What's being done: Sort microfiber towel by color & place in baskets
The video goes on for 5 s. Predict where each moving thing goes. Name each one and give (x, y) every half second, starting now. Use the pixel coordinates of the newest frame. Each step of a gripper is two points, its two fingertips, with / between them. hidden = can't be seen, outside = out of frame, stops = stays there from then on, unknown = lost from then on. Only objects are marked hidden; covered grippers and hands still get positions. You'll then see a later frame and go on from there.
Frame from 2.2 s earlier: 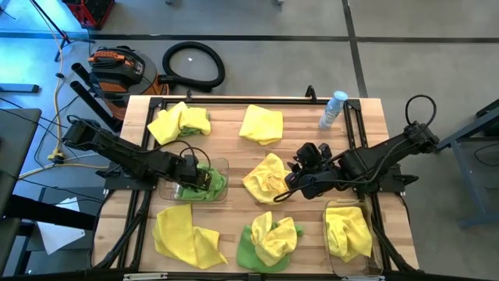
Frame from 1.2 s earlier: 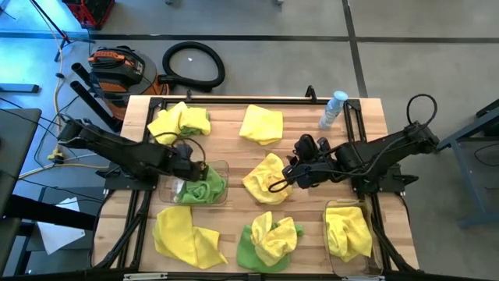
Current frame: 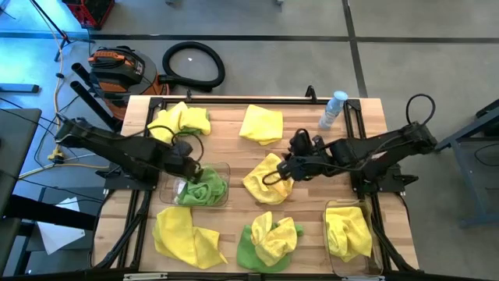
folded yellow towel: (262, 125) (262, 125) (262, 125) (262, 126) (262, 131) (259, 131) (268, 151) (303, 199) (334, 227) (344, 229) (345, 230)
robot's left gripper: (189, 168)/(193, 171) (183, 160)/(185, 165) (174, 150)/(175, 155) stops
robot's right gripper: (281, 154)/(287, 150) (258, 145)/(263, 142) (256, 123)/(267, 119) (261, 142)/(272, 137) (263, 146)/(265, 144) (261, 133)/(261, 133) (279, 156)/(279, 156) (312, 218)/(313, 218) (355, 246)/(355, 246) (350, 244)/(350, 244) (346, 244)/(346, 243)

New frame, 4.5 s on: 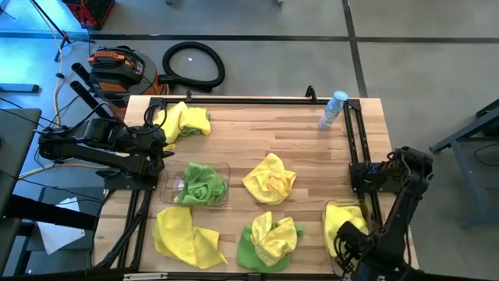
robot's right gripper: (350, 244)/(350, 244) (346, 244)/(346, 243) (347, 249)/(353, 243) (353, 247)/(359, 241) (340, 243)/(341, 241) (316, 231)/(316, 231) (290, 225)/(290, 225) (277, 228)/(277, 227) (272, 237)/(269, 222) (273, 245)/(270, 229) (275, 242)/(275, 241)

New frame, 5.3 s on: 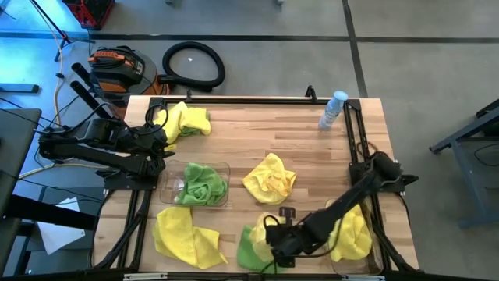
pale yellow crumpled towel: (272, 237) (295, 224) (328, 238) (343, 252) (347, 250) (350, 249) stops
robot's left gripper: (173, 148)/(174, 153) (173, 148)/(175, 153) (173, 148)/(175, 153) (173, 148)/(175, 153) (173, 147)/(175, 152) (173, 147)/(175, 152) (173, 147)/(175, 152) (173, 146)/(175, 151) (178, 141)/(180, 146) (174, 120)/(179, 124) (181, 103)/(187, 107)
robot's right gripper: (275, 238)/(275, 238) (303, 227)/(303, 227) (340, 240)/(340, 240) (356, 251)/(356, 251) (354, 254)/(354, 254) (348, 248)/(348, 248) (347, 258)/(353, 253) (343, 238)/(349, 233) (286, 207)/(286, 207) (272, 167)/(272, 167) (270, 157)/(270, 157)

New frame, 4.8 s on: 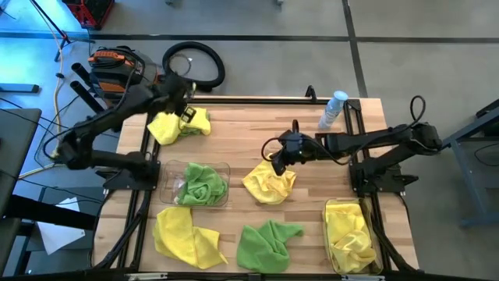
bunched yellow towel: (177, 123) (177, 123) (177, 123) (209, 139) (242, 155) (277, 169) (279, 168) (302, 180) (332, 206) (342, 224) (345, 231)
robot's left gripper: (176, 103)/(181, 107) (177, 110)/(185, 115) (180, 116)/(181, 116) (178, 101)/(178, 101) (233, 130)/(233, 130) (275, 156)/(275, 156) (284, 151)/(284, 152) (263, 153)/(265, 159) (242, 167)/(243, 173) (240, 173)/(242, 179) (240, 173)/(242, 179)
robot's right gripper: (270, 158)/(270, 158) (270, 157)/(270, 157) (271, 155)/(271, 155) (286, 154)/(286, 154) (290, 150)/(292, 144) (277, 167)/(277, 150) (275, 165)/(275, 163) (296, 172)/(296, 172) (323, 200)/(323, 200) (342, 228)/(342, 228) (340, 228)/(340, 228)

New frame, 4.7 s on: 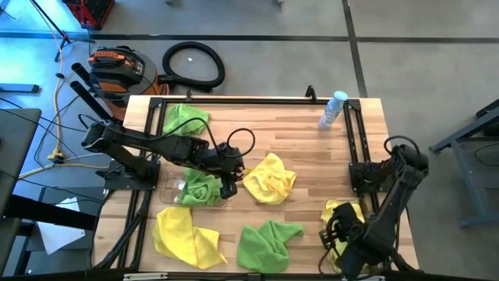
robot's right gripper: (341, 225)/(341, 225) (337, 232)/(338, 232) (340, 235)/(349, 230) (345, 236)/(350, 232) (343, 235)/(344, 234) (347, 241)/(348, 241) (348, 232)/(348, 232) (356, 234)/(356, 234) (358, 240)/(362, 238) (347, 228)/(351, 225) (346, 223)/(346, 223)

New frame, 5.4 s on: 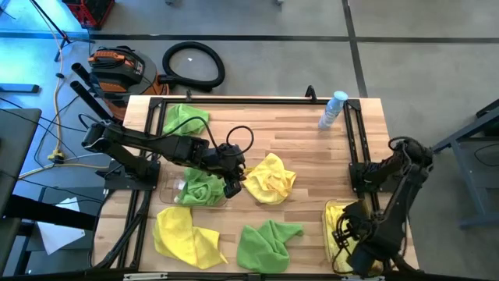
light green towel: (186, 119) (186, 119) (186, 119) (186, 119) (186, 119) (186, 119) (186, 119) (186, 119) (186, 119) (186, 123) (196, 131)
robot's left gripper: (243, 173)/(245, 179) (243, 173)/(245, 179) (243, 173)/(245, 179) (243, 172)/(245, 178) (246, 170)/(247, 176) (245, 156)/(248, 161) (213, 133)/(217, 137) (189, 105)/(197, 111) (187, 117)/(196, 120) (183, 124)/(191, 126) (197, 129)/(197, 129)
robot's right gripper: (354, 224)/(354, 224) (350, 249)/(350, 249) (344, 250)/(344, 250) (353, 249)/(353, 249) (326, 223)/(326, 223) (300, 189)/(300, 189) (293, 170)/(293, 170) (292, 156)/(292, 156) (292, 147)/(292, 147) stops

